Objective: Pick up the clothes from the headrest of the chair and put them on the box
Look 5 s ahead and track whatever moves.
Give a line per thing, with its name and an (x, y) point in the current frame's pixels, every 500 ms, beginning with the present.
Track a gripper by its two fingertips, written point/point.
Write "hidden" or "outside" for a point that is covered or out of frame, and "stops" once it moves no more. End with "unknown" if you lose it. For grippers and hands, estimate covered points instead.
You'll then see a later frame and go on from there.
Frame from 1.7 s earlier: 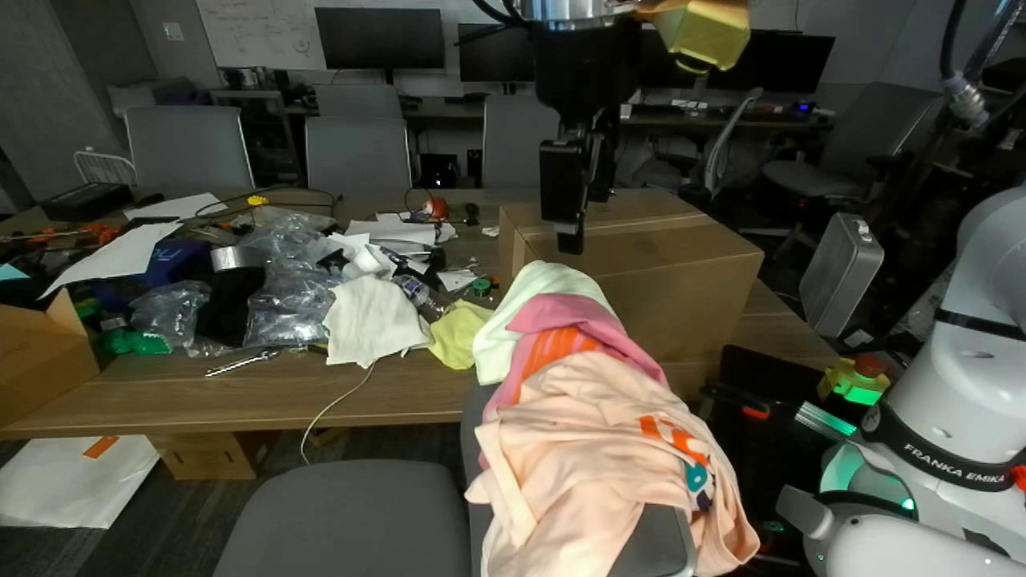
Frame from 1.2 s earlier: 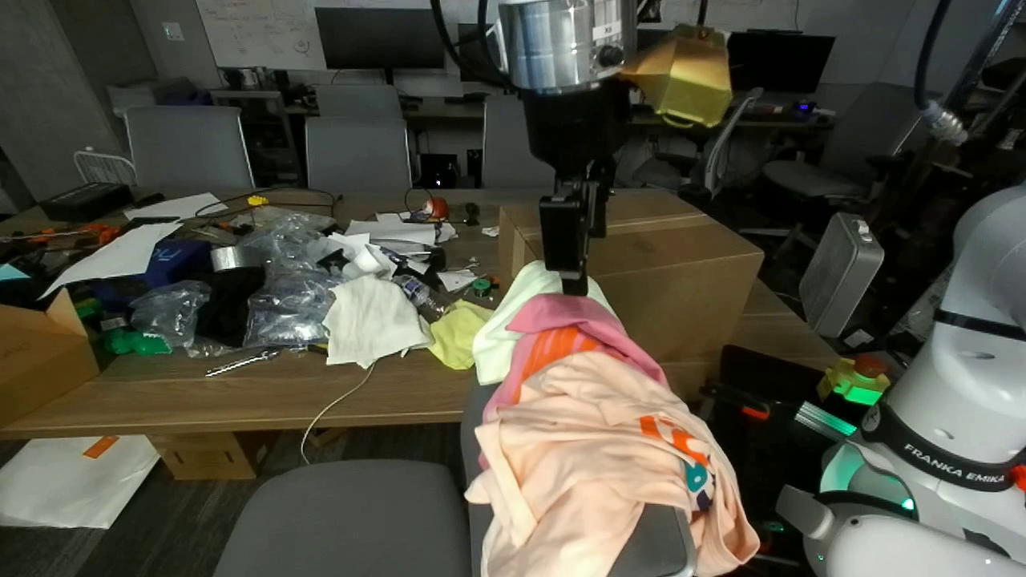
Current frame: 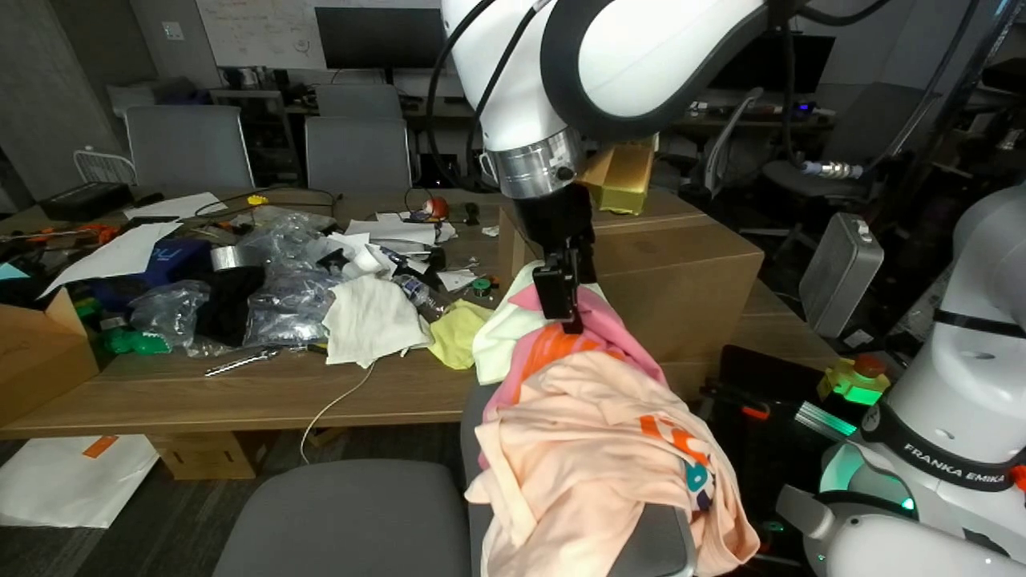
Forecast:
pink shirt with orange lettering: (571, 356) (571, 352) (572, 347) (577, 334) (591, 298) (601, 256) (614, 224) (639, 200) (648, 175) (616, 147) (583, 118)
pale green towel: (540, 319) (540, 319) (540, 318) (542, 314) (549, 290) (561, 244) (591, 214) (646, 203) (680, 187) (659, 157) (638, 126)
gripper: (588, 282)/(576, 329) (585, 289)/(576, 331) (579, 302)/(575, 318) (579, 292)/(577, 296) (591, 231)/(589, 235) (604, 170)/(601, 173) (622, 115)/(618, 116) (674, 90)/(669, 89) (691, 75)/(685, 73) (664, 45)/(658, 43) (620, 10)/(614, 8)

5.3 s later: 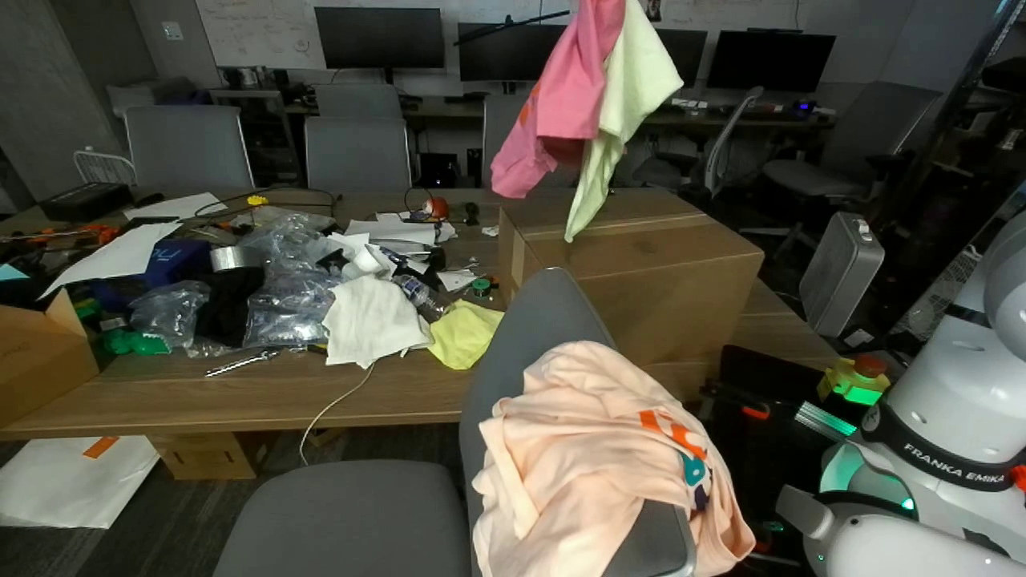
pink shirt with orange lettering: (561, 99) (598, 98) (635, 99) (639, 152) (623, 228) (627, 248) stops
pale green towel: (624, 106) (652, 107) (678, 115) (688, 173) (686, 256) (673, 312) (662, 340) stops
gripper: outside (649, 4)/(644, 2) (685, 24)/(681, 23) (703, 33)/(697, 32) (711, 43)/(680, 33) (684, 87)/(622, 77) (665, 182)/(582, 182) (668, 230)/(586, 248) (660, 284)/(594, 326) (649, 324)/(610, 393) (626, 324)/(611, 401)

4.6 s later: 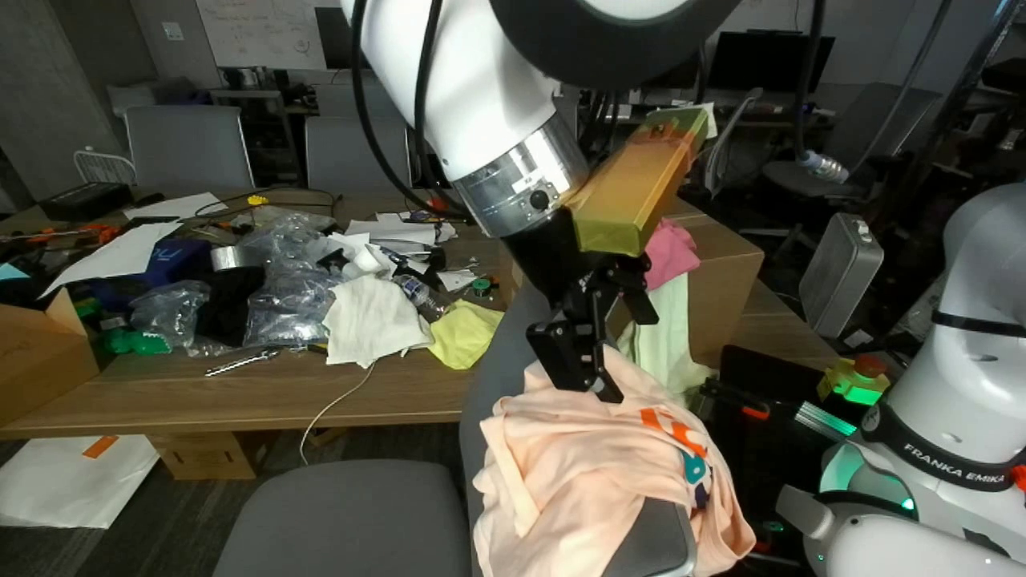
peach printed T-shirt: (600, 458) (600, 458) (600, 459) (600, 461) (600, 463) (595, 452) (579, 416) (544, 335) (523, 274) (525, 240) (532, 201)
gripper: (646, 322)/(614, 394) (619, 324)/(606, 401) (604, 331)/(595, 407) (597, 337)/(589, 409) (599, 355)/(595, 390) (596, 363)/(595, 367) (564, 300)/(563, 304) (517, 215)/(515, 217) (504, 149)/(501, 151) (511, 101)/(507, 102) (547, 19)/(543, 19)

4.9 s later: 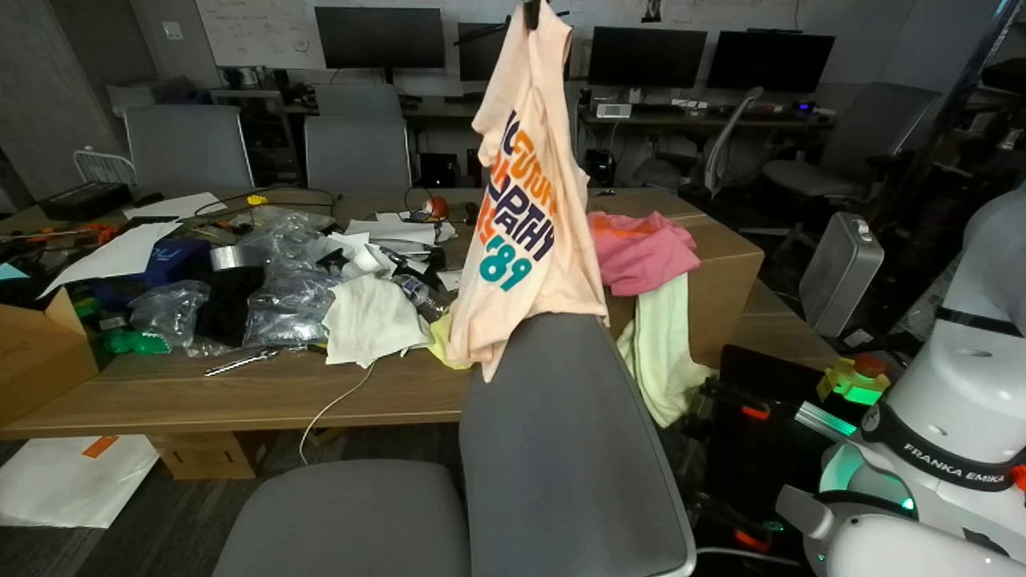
peach printed T-shirt: (527, 208) (562, 153) (596, 142) (620, 125) (646, 112) (649, 110) (636, 111) (645, 110) (606, 122) (577, 205) (559, 255)
gripper: (540, 31)/(537, 31) outside outside outside outside outside outside outside outside outside outside

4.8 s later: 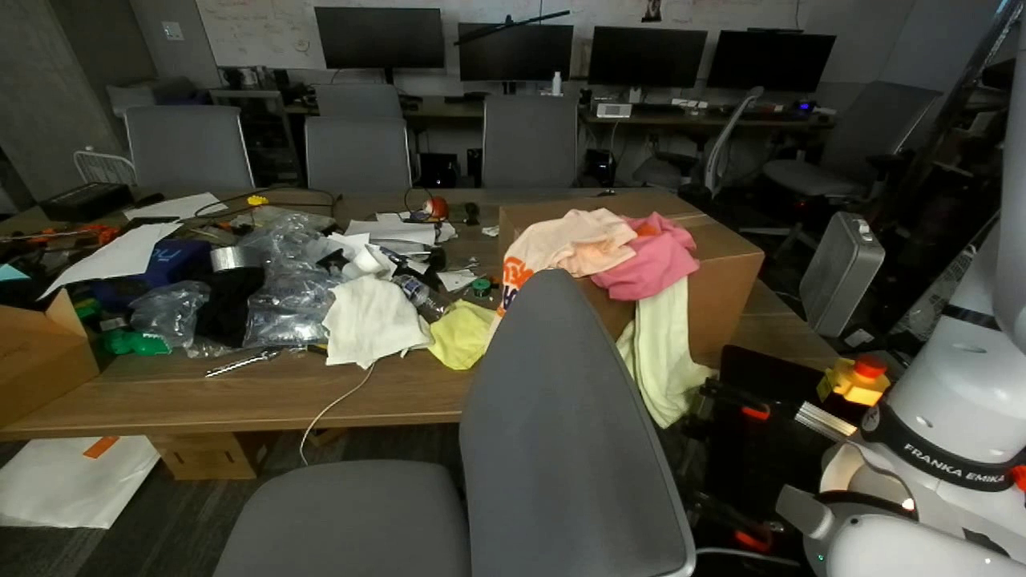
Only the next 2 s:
gripper: outside outside outside outside (629, 103)/(590, 114)

